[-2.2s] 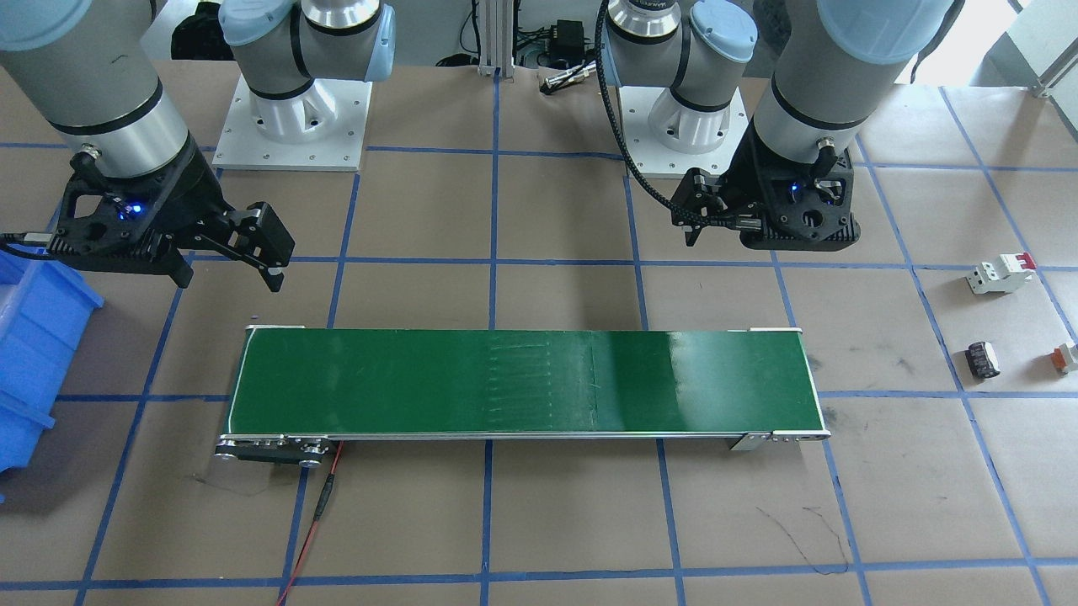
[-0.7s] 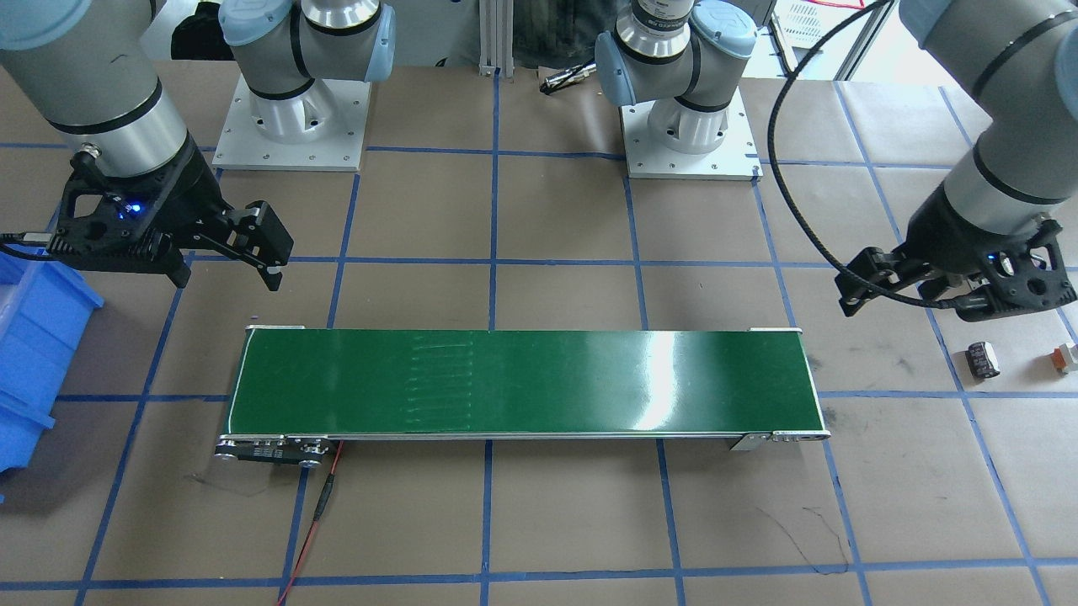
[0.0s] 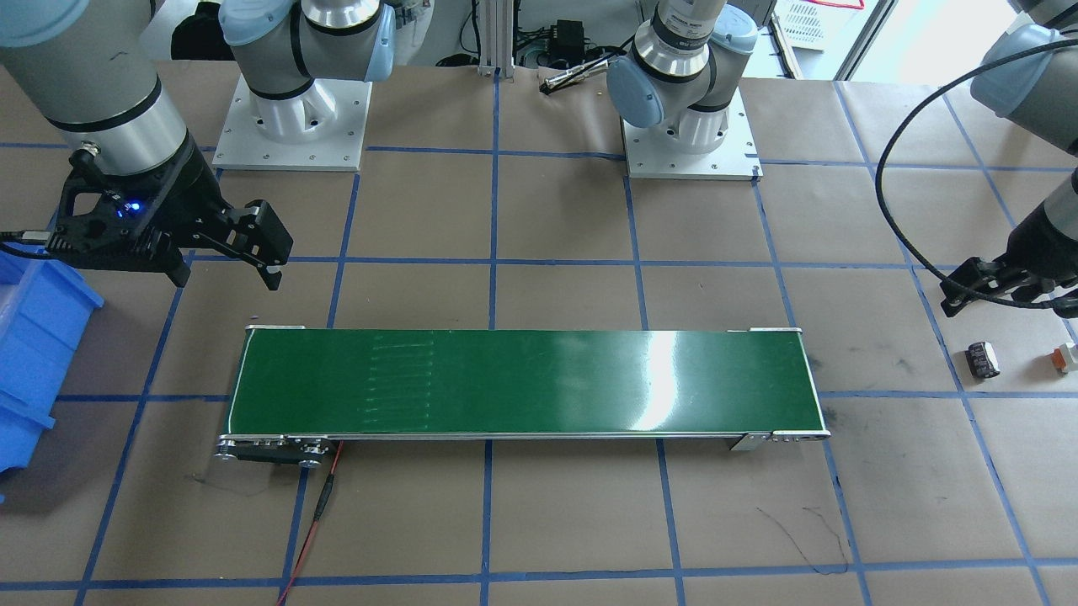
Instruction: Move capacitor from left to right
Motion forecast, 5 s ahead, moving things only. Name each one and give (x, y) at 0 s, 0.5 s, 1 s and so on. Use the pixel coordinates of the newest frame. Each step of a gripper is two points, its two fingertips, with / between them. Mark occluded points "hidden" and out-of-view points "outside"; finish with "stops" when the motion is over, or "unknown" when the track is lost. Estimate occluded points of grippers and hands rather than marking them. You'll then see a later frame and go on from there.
robot's left gripper: (1014, 302)/(948, 312) (1022, 319)/(960, 324) (1008, 327)/(949, 325) (1011, 326)/(953, 323) (1018, 334)/(962, 332) (1020, 340)/(964, 337) (1015, 349)/(966, 347) (1007, 351)/(965, 349) (998, 352)/(967, 351) (993, 353)/(972, 352) (1004, 352)/(983, 353)

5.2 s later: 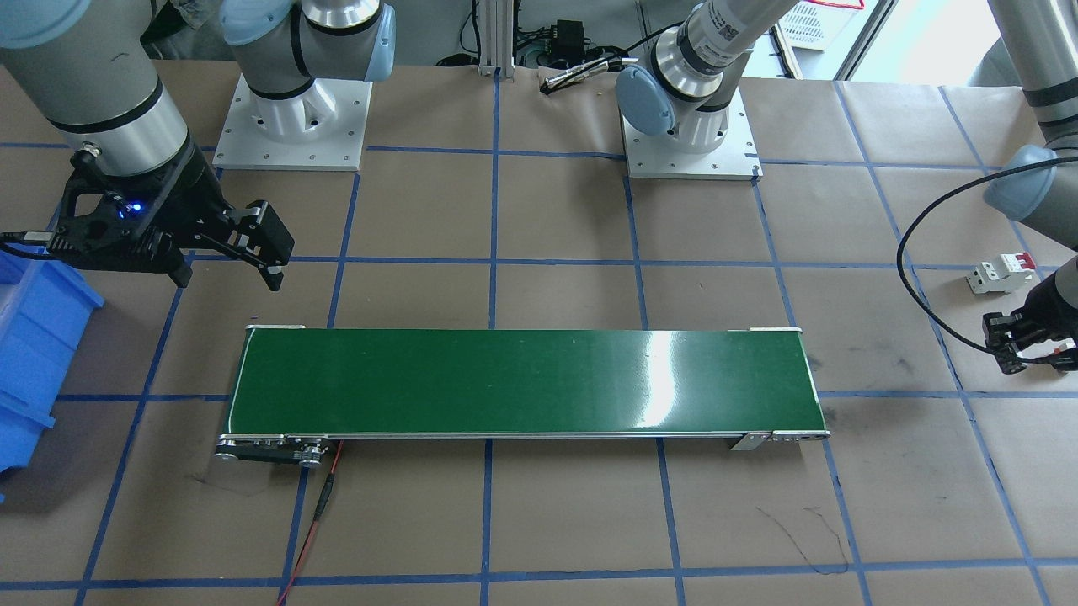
black cylindrical capacitor: (1007, 355) (963, 343) (893, 349) (822, 355) (753, 360) (747, 369) (741, 378) (724, 382) (699, 382) (674, 382) (648, 382)
robot's left gripper: (1013, 346)/(991, 347) (964, 331)/(941, 334) (862, 338)/(840, 341) (787, 346)/(766, 348) (757, 348)/(737, 349) (745, 359)/(724, 361) (746, 367)/(725, 368) (746, 370)/(723, 371) (773, 358)/(714, 360) (838, 327)/(769, 333) (894, 302)/(816, 311)

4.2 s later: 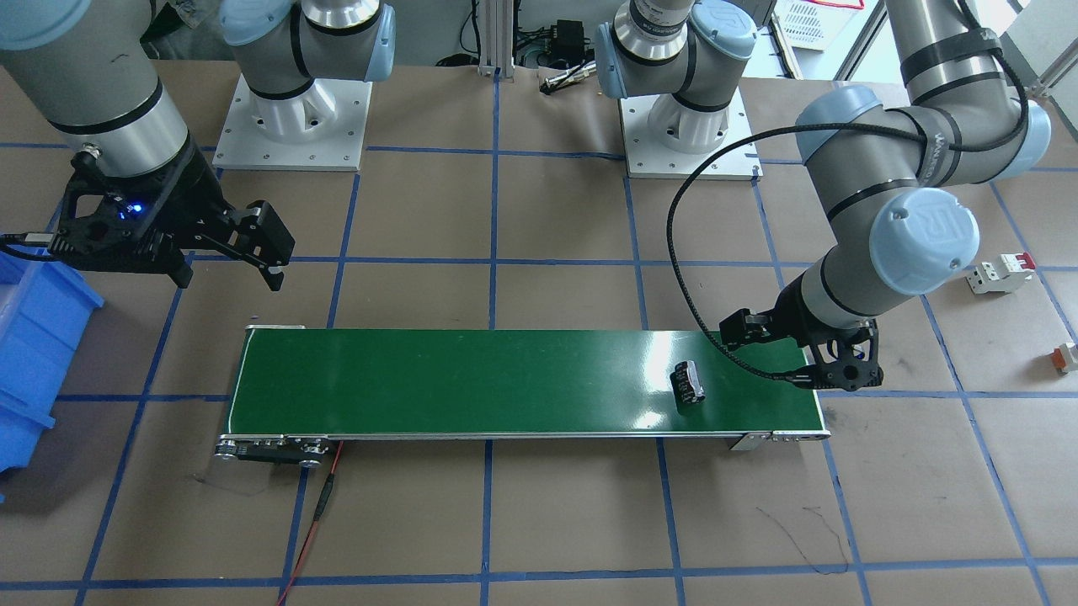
black cylindrical capacitor: (687, 382) (662, 382) (636, 382) (608, 382) (580, 382) (551, 382) (522, 382) (493, 382) (466, 382) (439, 382) (407, 382)
robot's left gripper: (794, 342)/(731, 346) (868, 314)/(794, 323) (901, 297)/(822, 307) (871, 302)/(790, 307) (821, 315)/(740, 313) (789, 318)/(709, 312) stops
robot's right gripper: (275, 285)/(192, 281) (281, 286)/(200, 283) (297, 294)/(220, 293) (306, 312)/(230, 312) (318, 331)/(243, 334) (336, 343)/(263, 348) (345, 344)/(274, 349) (351, 348)/(283, 353) (368, 358)/(302, 364) (377, 360)/(314, 367) (377, 360)/(314, 367)

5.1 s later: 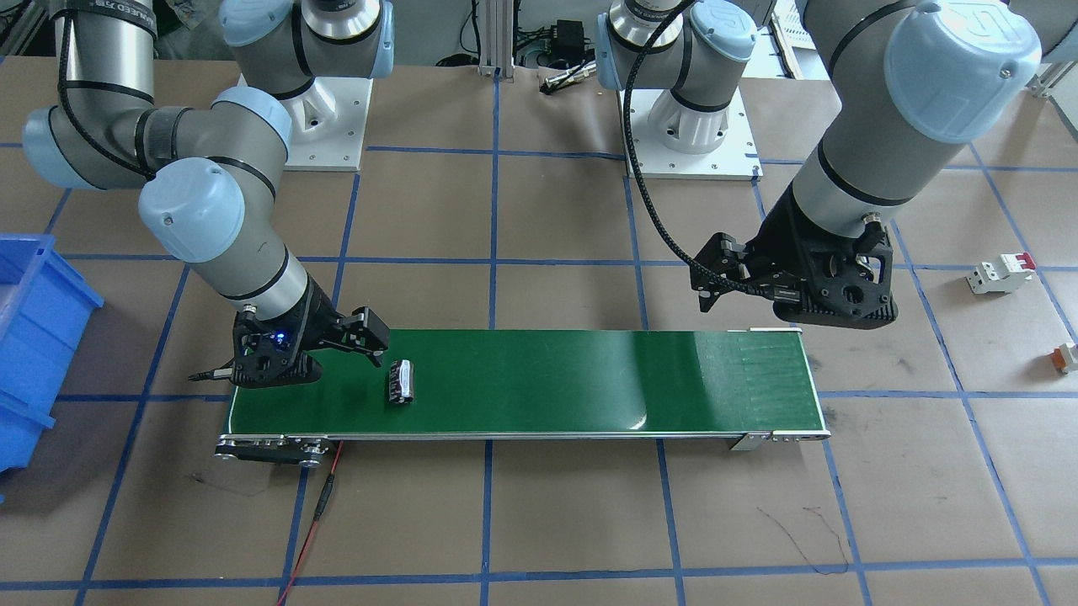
black cylindrical capacitor: (401, 382) (381, 383) (360, 385) (324, 380) (242, 358) (162, 337) hidden hidden hidden hidden hidden
robot's right gripper: (377, 360)/(314, 367) (377, 364)/(315, 370) (373, 371)/(327, 376) (361, 373)/(337, 375) (340, 353)/(315, 354) (190, 324)/(161, 323) (33, 302)/(2, 302) outside outside outside outside

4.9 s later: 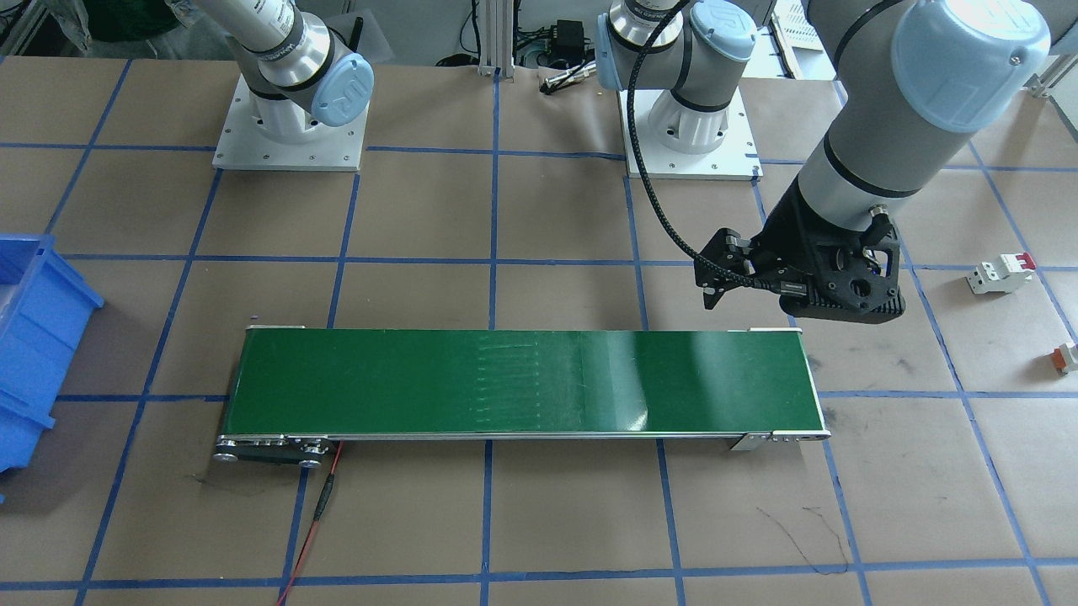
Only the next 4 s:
robot's right gripper: outside outside outside outside outside (45, 316)/outside (175, 312)/(85, 310) (277, 301)/(190, 298) (297, 300)/(212, 297)

